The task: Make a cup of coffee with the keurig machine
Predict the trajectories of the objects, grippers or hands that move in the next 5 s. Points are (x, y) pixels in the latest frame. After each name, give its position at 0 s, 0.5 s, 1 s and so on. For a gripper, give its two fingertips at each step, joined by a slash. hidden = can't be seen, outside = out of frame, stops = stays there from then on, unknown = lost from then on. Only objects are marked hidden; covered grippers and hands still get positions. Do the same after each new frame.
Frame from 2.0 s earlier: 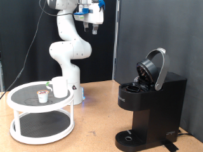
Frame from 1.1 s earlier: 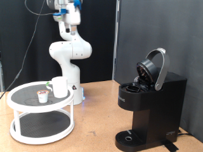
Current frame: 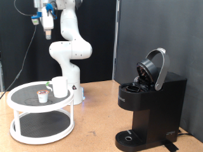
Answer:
gripper: (46, 36)/(48, 39) (43, 37)/(44, 40) (41, 41)/(44, 44) (41, 51)/(44, 54) (39, 52)/(44, 55) (39, 61)/(45, 65) (40, 68)/(46, 73) (39, 75)/(45, 79) (40, 82)/(47, 87) (40, 87)/(47, 92) (40, 90)/(46, 95)

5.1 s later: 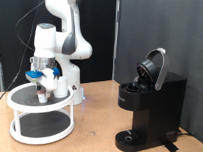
white coffee pod with orange rim: (43, 96) (42, 95) (42, 93) (41, 90) (50, 82) (69, 73) (82, 65) (98, 57) (102, 56) (109, 58) (117, 59)
gripper: (40, 90)/(46, 96) (40, 92)/(45, 97) (41, 93)/(44, 96) (38, 85)/(42, 87) (46, 81)/(49, 82) (66, 71)/(69, 72) (79, 64)/(81, 63) (95, 58)/(98, 57) (99, 55)/(102, 56) (111, 54)/(116, 55) (114, 54)/(119, 54)

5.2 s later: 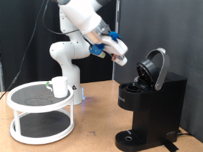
white coffee pod with orange rim: (120, 59) (124, 68) (128, 77) (130, 83) (132, 87) (133, 88) stops
gripper: (115, 57)/(120, 58) (125, 66)/(131, 69) (126, 75)/(132, 78) (126, 80)/(132, 84) (126, 82)/(133, 87) (124, 77)/(135, 83) (123, 71)/(134, 75) (127, 54)/(138, 56) (126, 41)/(136, 41) (137, 33)/(149, 33) (148, 32)/(162, 36)

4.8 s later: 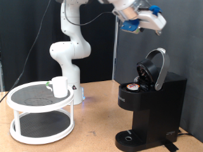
black Keurig lid with silver handle: (152, 69) (152, 69) (152, 69) (152, 69) (152, 69) (152, 69) (152, 69) (148, 70) (143, 74) (139, 81) (139, 83)
gripper: (144, 32)/(157, 34) (155, 31)/(168, 34) (173, 28)/(186, 30) (178, 31)/(192, 32) (174, 39)/(187, 42) (171, 48)/(174, 49) (166, 51)/(166, 51) (157, 50)/(157, 50) (139, 57)/(139, 57) (125, 71)/(125, 71) (120, 86)/(120, 86)

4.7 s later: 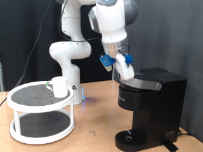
gripper: (122, 78)/(122, 78) (120, 87)/(120, 87) (119, 86)/(119, 86) (115, 77)/(115, 77) (113, 75)/(113, 75) (103, 73)/(103, 73) (99, 71)/(99, 71) (88, 69)/(88, 69) (84, 65)/(84, 65) (70, 61)/(70, 61) (65, 60)/(65, 60)

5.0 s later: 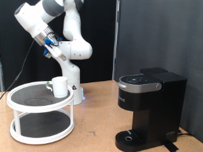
white mug: (59, 87) (59, 87) (59, 87) (59, 87) (59, 87) (59, 87) (59, 87) (59, 86) (58, 84) (58, 83) (59, 75)
gripper: (65, 60)/(65, 60) (51, 57)/(51, 57) (45, 56)/(45, 56) (44, 61)/(44, 61) (45, 70)/(45, 70) (49, 79)/(48, 83) (52, 82)/(51, 88) (52, 83)/(51, 88) (50, 85)/(50, 86) (50, 84)/(50, 84) (51, 75)/(51, 75)

